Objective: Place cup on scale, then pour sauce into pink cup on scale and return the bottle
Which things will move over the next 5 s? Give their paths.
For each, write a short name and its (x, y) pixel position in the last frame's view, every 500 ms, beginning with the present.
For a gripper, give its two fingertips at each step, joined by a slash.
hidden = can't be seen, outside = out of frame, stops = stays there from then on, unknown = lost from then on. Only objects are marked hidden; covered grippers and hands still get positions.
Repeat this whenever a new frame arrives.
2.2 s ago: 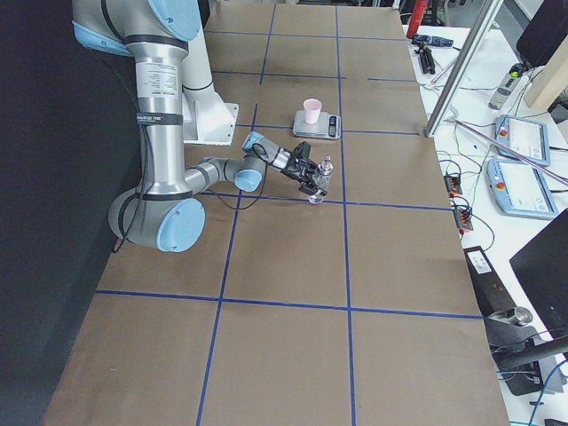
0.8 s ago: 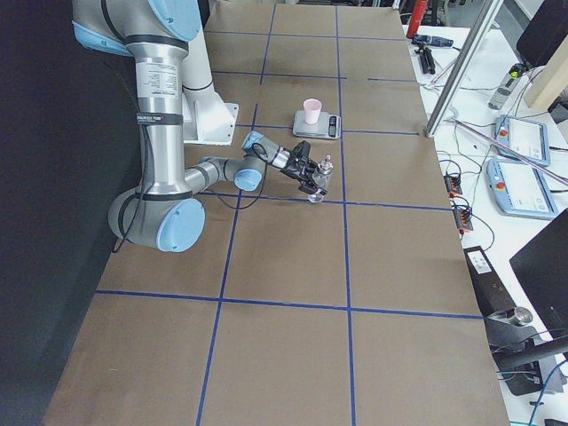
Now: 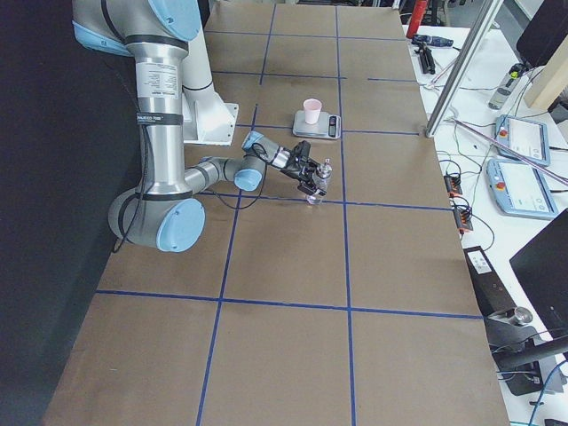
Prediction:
robot's right gripper: (327, 179)/(325, 194) (326, 177)/(324, 194) (322, 177)/(320, 194) (312, 175)/(310, 192) (298, 172)/(296, 190) (296, 158)/(294, 177) (307, 159)/(306, 177) (318, 176)/(320, 197) (306, 230)/(313, 257) (291, 252)/(298, 282) (284, 260)/(289, 291)

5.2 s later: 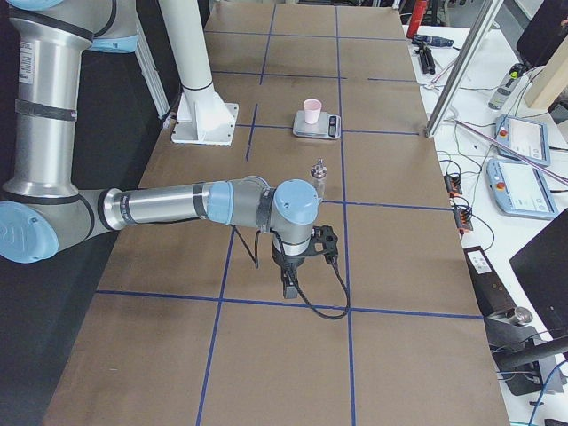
robot's left gripper: outside outside/(309, 0) outside outside outside outside outside stops
robot's right gripper: (283, 262)/(288, 293) (284, 258)/(288, 289) (286, 259)/(291, 290) (299, 272)/(302, 303) (300, 275)/(302, 307) stops

